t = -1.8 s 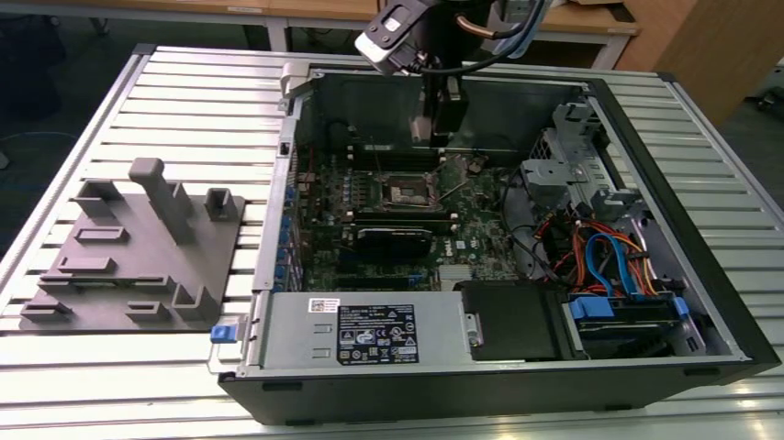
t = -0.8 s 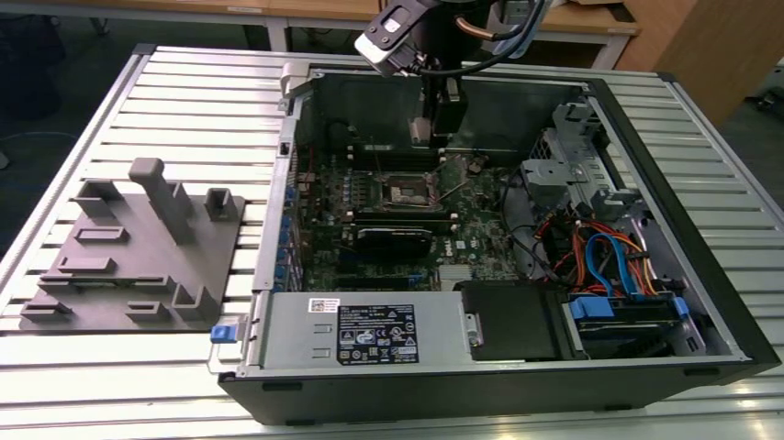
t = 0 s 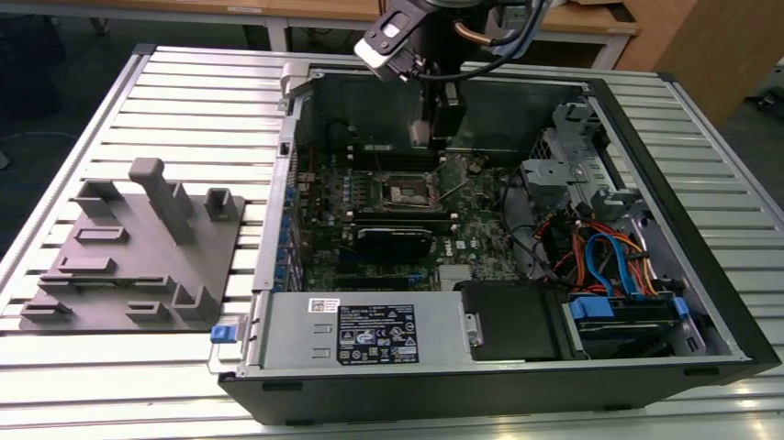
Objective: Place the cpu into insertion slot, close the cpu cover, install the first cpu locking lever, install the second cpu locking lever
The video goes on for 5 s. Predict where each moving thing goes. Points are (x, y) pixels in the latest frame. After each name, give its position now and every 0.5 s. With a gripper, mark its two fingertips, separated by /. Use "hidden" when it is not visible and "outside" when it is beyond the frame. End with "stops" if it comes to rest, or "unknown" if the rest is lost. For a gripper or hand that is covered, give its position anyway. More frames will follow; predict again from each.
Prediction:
silver CPU: (429, 133) (428, 135) (427, 137) (426, 138) (426, 139) (425, 143) (424, 146) (423, 149) stops
gripper: (432, 159)/(427, 135) (431, 163)/(426, 139) (431, 164)/(426, 140) (431, 164)/(426, 140) (431, 164)/(426, 140) (430, 169)/(425, 144) (428, 173)/(424, 149) stops

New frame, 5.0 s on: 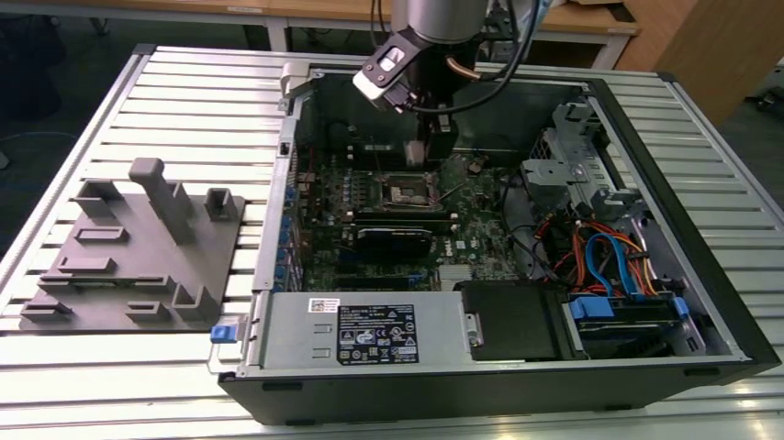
silver CPU: (423, 153) (421, 157) (419, 162) (418, 165) (416, 169) (414, 173) (413, 175) (412, 176) stops
gripper: (427, 178)/(422, 154) (426, 182)/(421, 158) (424, 187)/(419, 163) (418, 189)/(414, 166) (416, 192)/(412, 169) (415, 196)/(411, 173) (415, 199)/(411, 176) (414, 201)/(411, 177) stops

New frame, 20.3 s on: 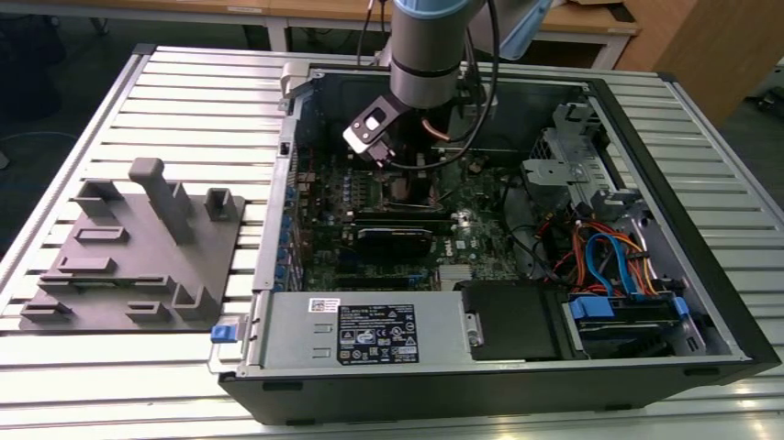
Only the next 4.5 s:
gripper: (411, 210)/(408, 184) (411, 207)/(408, 181) (411, 202)/(409, 183) (410, 196)/(409, 189) stops

